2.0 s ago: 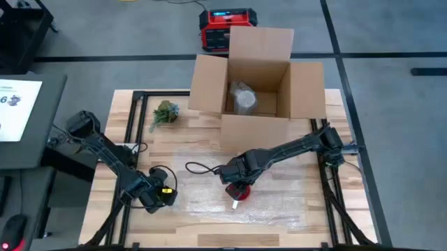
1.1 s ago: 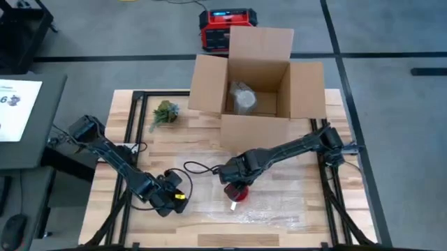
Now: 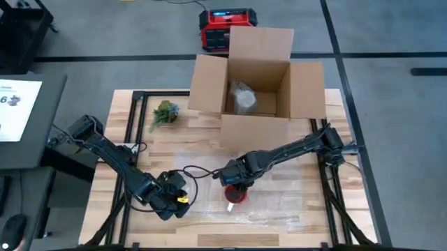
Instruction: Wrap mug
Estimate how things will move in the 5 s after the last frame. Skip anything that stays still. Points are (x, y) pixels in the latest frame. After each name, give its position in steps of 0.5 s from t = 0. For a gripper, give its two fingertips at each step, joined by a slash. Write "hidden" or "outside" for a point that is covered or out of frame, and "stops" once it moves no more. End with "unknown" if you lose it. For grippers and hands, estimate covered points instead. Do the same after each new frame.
red mug with white handle: (235, 195) (235, 191) (236, 189) (241, 190) stops
bubble wrap sheet: (239, 190) (239, 189) (240, 189) (240, 188) (240, 189) (245, 189) (256, 190) (264, 190) stops
left gripper: (180, 196)/(180, 189) (180, 195)/(181, 191) (181, 194)/(181, 192) (181, 194)/(181, 192) (181, 195)/(181, 192) (195, 194)/(195, 192) (225, 196)/(225, 193) (244, 201)/(245, 197) (251, 206)/(253, 198) (254, 213)/(257, 201) (239, 218)/(244, 205)
right gripper: (233, 195)/(238, 195) (232, 192)/(238, 191) (233, 190)/(240, 189) (237, 192)/(244, 191) (239, 193)/(245, 192) (241, 191)/(247, 191) (250, 185)/(255, 189) (259, 184)/(263, 190) (263, 183)/(267, 188) (267, 181)/(271, 186) (260, 189)/(264, 194)

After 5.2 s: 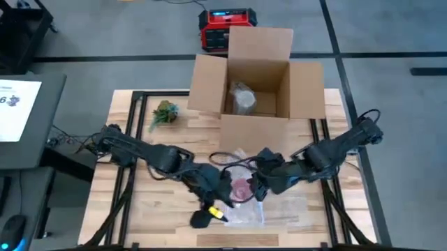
left gripper: (228, 222)/(235, 208) (210, 201)/(212, 185) (196, 194)/(196, 178) (195, 198)/(194, 182) (198, 200)/(198, 183) (200, 200)/(200, 184) (200, 199)/(200, 183) (200, 199)/(200, 183) (200, 199)/(200, 183) (199, 198)/(199, 183) (194, 195)/(193, 179)
right gripper: (254, 194)/(259, 199) (254, 196)/(260, 203) (267, 195)/(274, 205) (268, 193)/(273, 202) (262, 189)/(265, 194) (264, 186)/(266, 188) (277, 185)/(278, 187) (283, 191)/(285, 193) (281, 190)/(284, 194) (268, 196)/(275, 205) (243, 200)/(250, 208)

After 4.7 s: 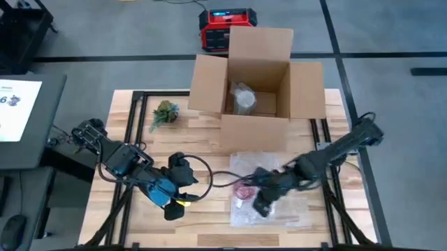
left gripper: (198, 197)/(198, 182) (191, 194)/(190, 178) stops
right gripper: (255, 203)/(263, 213) (235, 198)/(242, 204) (235, 195)/(242, 202) (236, 196)/(242, 202) (236, 198)/(243, 203) (238, 195)/(244, 200) (241, 195)/(247, 200) (241, 197)/(248, 202) (240, 200)/(246, 205) (238, 200)/(244, 204) (241, 202)/(248, 207)

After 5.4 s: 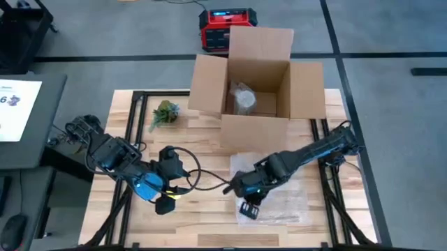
left gripper: (191, 190)/(191, 175) (191, 190)/(191, 175) (191, 190)/(191, 175) (191, 190)/(191, 175) (191, 190)/(191, 175) (191, 190)/(192, 174) (193, 187)/(193, 171) (194, 184)/(194, 168) stops
right gripper: (245, 205)/(251, 209) (238, 198)/(244, 202) (244, 195)/(250, 199) (248, 193)/(253, 197) (243, 194)/(248, 198) (237, 195)/(242, 199) (239, 193)/(244, 197) (239, 193)/(244, 198) (237, 195)/(242, 199) (240, 193)/(244, 197) (237, 196)/(242, 200)

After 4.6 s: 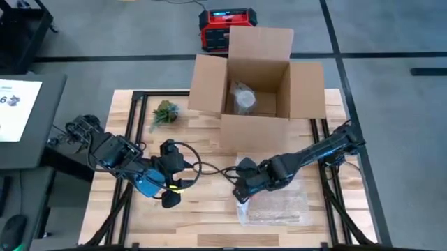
bubble wrap sheet: (270, 189) (270, 189) (270, 189) (270, 189) (270, 189) (269, 189) (265, 189) (255, 188) (247, 188) stops
left gripper: (195, 182)/(194, 166) (195, 182)/(194, 167) (194, 183)/(194, 168) (197, 185)/(195, 170) (200, 190)/(197, 174) (205, 190)/(203, 175) (215, 187)/(213, 174) (227, 186)/(224, 175) (232, 190)/(229, 181) (240, 188)/(237, 178) (225, 183)/(223, 172)
right gripper: (238, 195)/(243, 199) (237, 197)/(242, 201) (257, 196)/(263, 200) (278, 190)/(283, 196) (291, 187)/(295, 195) (289, 188)/(292, 194) (280, 189)/(282, 191) (266, 183)/(267, 186) (248, 179)/(249, 181) (240, 187)/(242, 189) (236, 183)/(237, 185)

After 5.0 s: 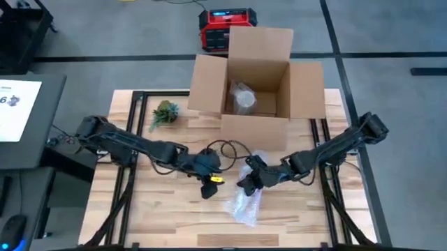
red mug with white handle: (246, 191) (246, 191) (247, 190) (248, 190) (251, 188) (255, 185) (255, 183) (254, 181) (257, 180) (257, 183) (257, 186)
bubble wrap sheet: (247, 190) (248, 190) (249, 190) (249, 190) (252, 188) (255, 184) (254, 183) (253, 181) (254, 181) (254, 184) (255, 186)
left gripper: (225, 183)/(223, 172) (229, 188)/(227, 177) (232, 194)/(232, 183) (228, 192)/(227, 182) (221, 186)/(218, 175) (218, 182)/(217, 172) (218, 185)/(216, 174) (217, 187)/(216, 176) (217, 188)/(216, 176) (213, 189)/(212, 178) (209, 190)/(208, 179)
right gripper: (236, 183)/(237, 185) (236, 178)/(237, 181) (237, 173)/(237, 176) (239, 182)/(242, 187) (242, 191)/(251, 196) (245, 187)/(256, 189) (246, 185)/(256, 187) (246, 183)/(256, 185) (242, 178)/(254, 181) (243, 180)/(254, 182) (243, 182)/(255, 184)

